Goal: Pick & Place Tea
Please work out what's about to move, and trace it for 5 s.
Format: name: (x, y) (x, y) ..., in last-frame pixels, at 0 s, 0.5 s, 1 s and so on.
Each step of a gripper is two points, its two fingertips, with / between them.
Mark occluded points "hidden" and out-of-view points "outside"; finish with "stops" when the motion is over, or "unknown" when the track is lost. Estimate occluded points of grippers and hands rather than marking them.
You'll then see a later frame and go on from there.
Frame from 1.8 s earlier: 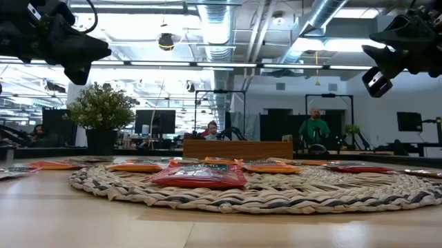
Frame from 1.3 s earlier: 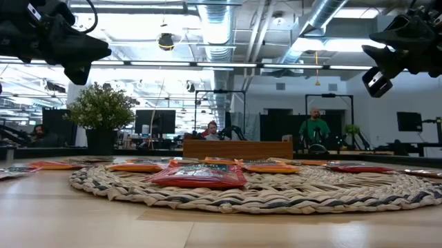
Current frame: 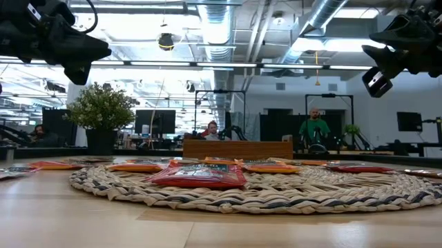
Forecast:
tan tea packet: (349, 163) (349, 163) (349, 163) (349, 163) (349, 163) (349, 163) (349, 163) (349, 163) (349, 163) (349, 162) (349, 153)
robot's left gripper: (111, 51)/(108, 46) (111, 51)/(108, 46) (112, 36)/(109, 30) (111, 40)/(109, 34) (111, 50)/(109, 44) (111, 52)/(109, 46) (111, 59)/(109, 53) (111, 61)/(110, 56) stops
robot's right gripper: (368, 42)/(361, 50) (367, 42)/(361, 50) (364, 32)/(358, 40) (355, 15)/(351, 24) (371, 76)/(371, 76) (356, 90)/(356, 90) (351, 109)/(353, 114) (355, 142)/(360, 145) (349, 158)/(354, 159) (355, 170)/(360, 169) (360, 169)/(361, 168)

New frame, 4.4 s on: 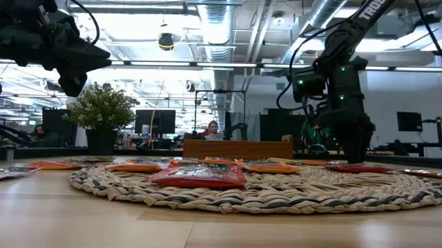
tan tea packet: (349, 163) (349, 154) (349, 146) (323, 124) (290, 99) (270, 99) (269, 122) (268, 125) (269, 130) (270, 135) (270, 138)
robot's right gripper: (355, 170)/(361, 169) (359, 169)/(361, 168) (357, 150)/(357, 150) (286, 97)/(286, 97) (269, 73)/(269, 73) (265, 100)/(265, 100) (265, 114)/(265, 113) (265, 114)/(265, 114) (269, 122)/(269, 122) (269, 128)/(269, 128) (269, 129)/(270, 127)

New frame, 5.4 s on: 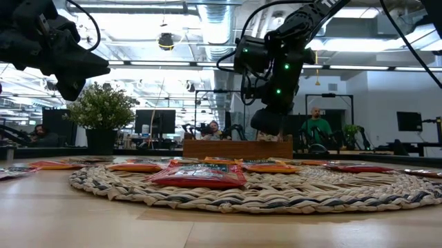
robot's right gripper: (271, 130)/(272, 127) (270, 130)/(271, 127) (270, 130)/(271, 128) (269, 132)/(270, 130) (271, 123)/(272, 117) (315, 100)/(314, 93) (380, 106)/(367, 97) (425, 130)/(398, 124) (430, 137)/(404, 139) (421, 159)/(396, 157) (440, 179)/(406, 172)

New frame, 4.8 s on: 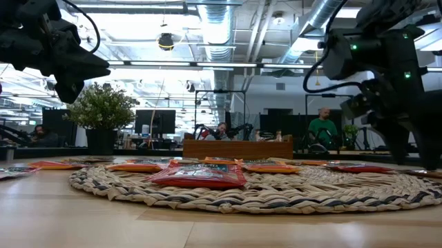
tan tea packet: (424, 173) (426, 172) (426, 171) (427, 170) (419, 166) (402, 157) (373, 132) (307, 91) (273, 87) (269, 106) (269, 123)
robot's right gripper: (432, 171)/(402, 166) outside/(408, 175) (427, 176)/(408, 172) (423, 174)/(415, 172) (420, 165)/(414, 164) (389, 145)/(388, 144) (379, 125)/(379, 125) (295, 73)/(295, 73) (274, 69)/(274, 69) (271, 102)/(271, 102) (272, 115)/(272, 115)

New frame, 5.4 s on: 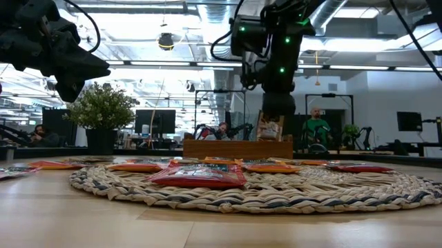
tan tea packet: (270, 127) (269, 129) (270, 130) (270, 132) (270, 134) (270, 139) (270, 143) stops
robot's right gripper: (272, 116)/(272, 116) (272, 118)/(272, 118) (271, 122)/(271, 122) (272, 122)/(272, 122) (272, 123)/(272, 123) (272, 125)/(272, 121) (275, 103)/(274, 99) (279, 107)/(274, 107) (280, 136)/(276, 134) (270, 138)/(267, 137) (284, 150)/(277, 147)

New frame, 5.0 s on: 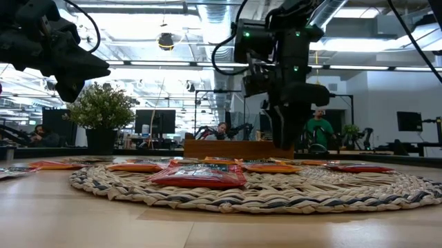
tan tea packet: (280, 161) (280, 160) (280, 160) (279, 158) (275, 146) (266, 120) (268, 124) (271, 128) stops
robot's right gripper: (284, 150)/(276, 147) (275, 149)/(270, 147) (279, 165)/(274, 162) (277, 164)/(276, 163) (277, 143)/(277, 143) (266, 110)/(265, 110) (277, 121)/(277, 121) (272, 121)/(272, 121) stops

